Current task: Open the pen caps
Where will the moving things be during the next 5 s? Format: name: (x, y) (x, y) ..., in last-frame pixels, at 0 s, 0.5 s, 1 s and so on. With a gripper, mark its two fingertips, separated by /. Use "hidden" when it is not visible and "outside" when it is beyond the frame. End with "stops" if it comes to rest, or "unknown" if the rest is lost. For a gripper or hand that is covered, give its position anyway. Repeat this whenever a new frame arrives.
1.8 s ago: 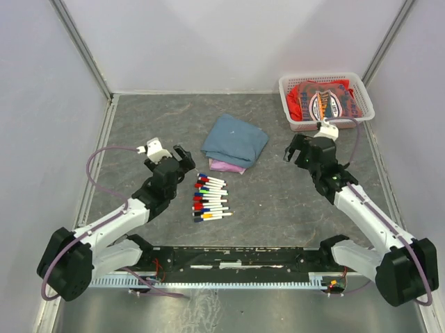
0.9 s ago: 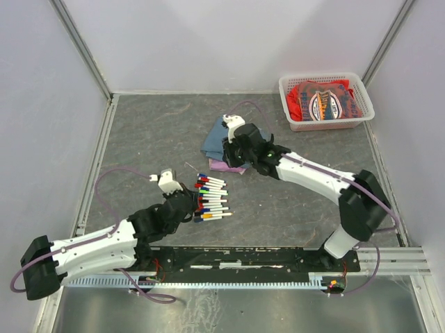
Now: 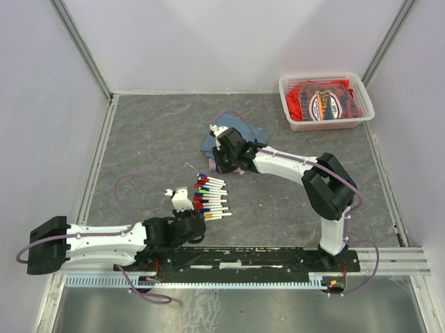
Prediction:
folded blue cloth: (235, 141) (235, 141) (235, 141) (230, 137) (221, 129) (218, 126) (216, 127) (197, 130) (179, 132) (172, 133) (172, 133)
folded pink cloth: (230, 154) (230, 154) (230, 154) (226, 150) (216, 141) (210, 137) (207, 138) (186, 139) (173, 138) (168, 138) (168, 138)
robot's right gripper: (217, 170)/(221, 169) (228, 178)/(232, 176) (245, 176)/(250, 175) (251, 164)/(256, 163) (233, 154)/(238, 152) (241, 155)/(247, 154) (245, 125)/(252, 124) (216, 134)/(224, 132) (192, 147)/(202, 144) (207, 145)/(217, 142) (210, 168)/(218, 165)

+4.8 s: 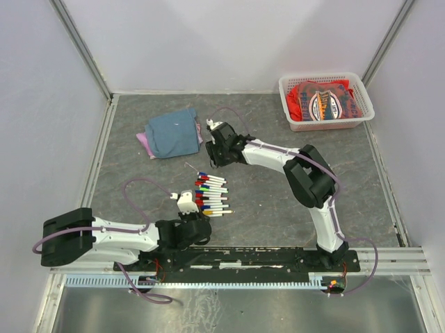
blue pen cap: (202, 173) (203, 173) (203, 172) (203, 171) (204, 170) (205, 169) (206, 168) (207, 167) (208, 166) stops
white pen with red cap: (207, 185) (207, 184) (207, 183) (207, 182) (207, 181) (207, 180) (207, 179) (207, 178) stops
white pen with blue cap: (208, 193) (208, 192) (208, 191) (208, 190) (207, 189) (206, 188) (206, 187) (205, 186) (204, 185) stops
white pen with red cap: (207, 196) (207, 195) (207, 194) (207, 193) (206, 192) (205, 191) (204, 190) (202, 189) (201, 188) stops
white pen with red cap: (208, 201) (208, 201) (207, 200) (207, 199) (206, 198) (204, 197) (202, 196) (200, 195) (198, 194) (196, 192) (194, 191)
white pen with blue cap: (214, 207) (214, 206) (214, 206) (214, 205) (213, 204) (211, 203) (209, 202) (207, 202) (205, 201) (203, 200) (201, 199)
white pen with yellow cap: (218, 212) (217, 212) (216, 211) (216, 210) (215, 209) (213, 209) (210, 208) (208, 207) (205, 206) (202, 206) (199, 204)
robot's left gripper: (208, 218)/(208, 218) (208, 217)/(208, 217) (205, 216)/(205, 216) (204, 214)/(204, 214) (203, 213)/(203, 213) (201, 212)/(201, 212) (196, 210)/(196, 210) (194, 209)/(194, 209) (190, 207)/(190, 207) (188, 205)/(188, 205) (186, 202)/(186, 202)
robot's right gripper: (212, 165)/(220, 162) (211, 170)/(219, 167) (211, 168)/(219, 166) (215, 170)/(224, 167) (219, 172)/(228, 170) (220, 173)/(228, 170) stops

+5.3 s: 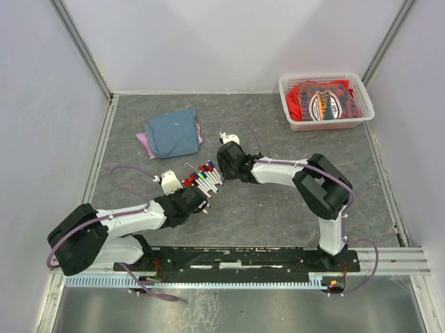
white pen with blue cap: (217, 171) (218, 171) (219, 171) (221, 170) (221, 170) (221, 170) (220, 170) (221, 170) (223, 169) (228, 171) (230, 179)
blue pen cap: (211, 164) (213, 163) (216, 162) (219, 162) (221, 162) (221, 162) hidden hidden hidden hidden hidden
white pen with red cap: (208, 175) (208, 173) (209, 170) (209, 166) stops
white pen with blue cap: (209, 181) (209, 180) (208, 176) (208, 171) stops
white pen with green cap: (208, 182) (207, 181) (206, 179) (206, 173) stops
white pen with blue cap: (202, 182) (202, 180) (202, 176) (201, 171) stops
white pen with red cap: (199, 185) (199, 182) (198, 178) (197, 171) stops
white pen with red cap: (194, 189) (193, 187) (193, 182) (192, 175) stops
white pen with blue cap: (200, 198) (198, 196) (196, 192) (194, 186) stops
white pen with yellow cap: (197, 204) (195, 202) (192, 197) (190, 190) stops
robot's left gripper: (184, 200)/(184, 200) (182, 197)/(182, 197) (182, 193)/(182, 193) (183, 189)/(183, 189) (179, 194)/(179, 194) (180, 192)/(180, 192) (179, 192)/(183, 190) (179, 193)/(183, 191) (178, 194)/(184, 191) (177, 194)/(191, 187) (191, 189)/(205, 183)
robot's right gripper: (222, 175)/(230, 173) (222, 175)/(231, 173) (222, 176)/(231, 174) (223, 177)/(231, 175) (228, 179)/(237, 177) (224, 174)/(232, 172) (220, 173)/(228, 172) (220, 174)/(228, 172) (223, 174)/(229, 173) (227, 173)/(227, 173) (235, 184)/(235, 184)

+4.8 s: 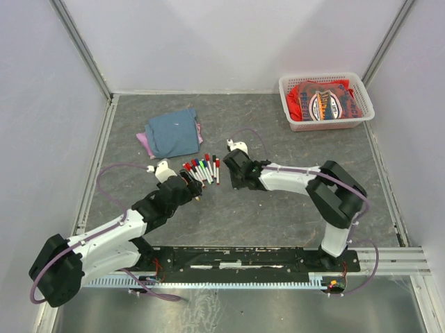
white pen with blue cap: (233, 176) (223, 185) (218, 191) (214, 196) (215, 198) (215, 199) (216, 198) (223, 190) (244, 178) (263, 170) (272, 168)
blue pen cap: hidden (218, 175) (213, 182) (210, 187) (210, 188) (212, 190) (213, 189) hidden hidden hidden hidden
robot's left gripper: (186, 190)/(200, 183) (204, 188)/(218, 182) (209, 184)/(218, 180) (210, 180)/(213, 179) (211, 180)/(213, 179) (214, 182)/(215, 182) (214, 182)/(215, 181) (209, 169)/(210, 168) (196, 160)/(197, 159) (167, 168)/(169, 166) (211, 151)/(213, 150)
robot's right gripper: (236, 182)/(236, 182) (225, 190)/(225, 190) (218, 198)/(218, 198) (216, 200)/(216, 200) (216, 200)/(220, 198) (212, 200)/(217, 197) (212, 198)/(212, 198) (221, 189)/(221, 189) (243, 176)/(243, 176) (263, 171)/(263, 171) (273, 168)/(273, 168)

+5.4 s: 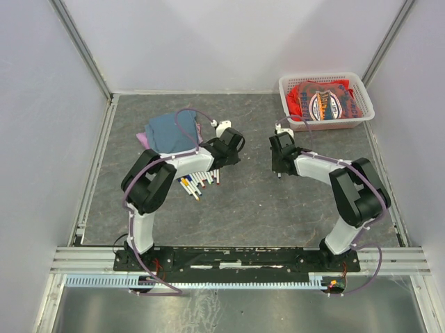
robot's left gripper: (233, 158)/(234, 158) (231, 160)/(237, 159) (228, 160)/(237, 158) (221, 152)/(232, 150) (200, 167)/(211, 164) (192, 173)/(200, 169) (192, 173)/(199, 168) (191, 173)/(199, 168) (192, 172)/(199, 168) stops
robot's right gripper: (277, 168)/(277, 168) (272, 165)/(273, 165) (269, 164)/(273, 164) (268, 157)/(274, 157) (231, 159)/(237, 158) (216, 169)/(221, 167) (216, 174)/(222, 173) (216, 175)/(222, 174) (218, 177)/(224, 176) (218, 178)/(223, 176) (220, 177)/(220, 177)

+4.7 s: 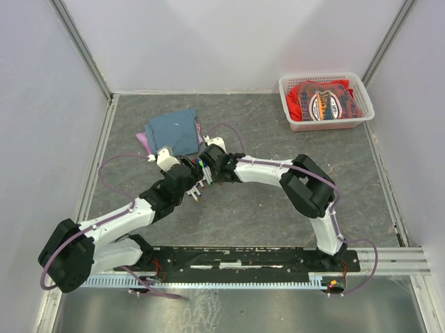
white pen with red cap: (218, 173) (222, 176) (225, 179) (225, 183) (220, 182) (219, 182) (219, 182) (220, 182) (222, 181) stops
robot's left gripper: (190, 173)/(200, 166) (191, 173)/(202, 166) (203, 177)/(214, 170) (214, 174)/(224, 167) (217, 170)/(223, 164) (217, 168)/(221, 164) (219, 169)/(222, 166) (220, 168)/(221, 167) (222, 167)/(222, 166) stops
robot's right gripper: (219, 177)/(220, 177) (223, 180)/(223, 180) (231, 186)/(231, 186) (227, 188)/(227, 188) (222, 187)/(222, 187) (221, 187)/(221, 187) (221, 185)/(221, 185) (222, 185)/(222, 185) (220, 184)/(226, 183) (218, 181)/(221, 180) (223, 180)/(223, 180)

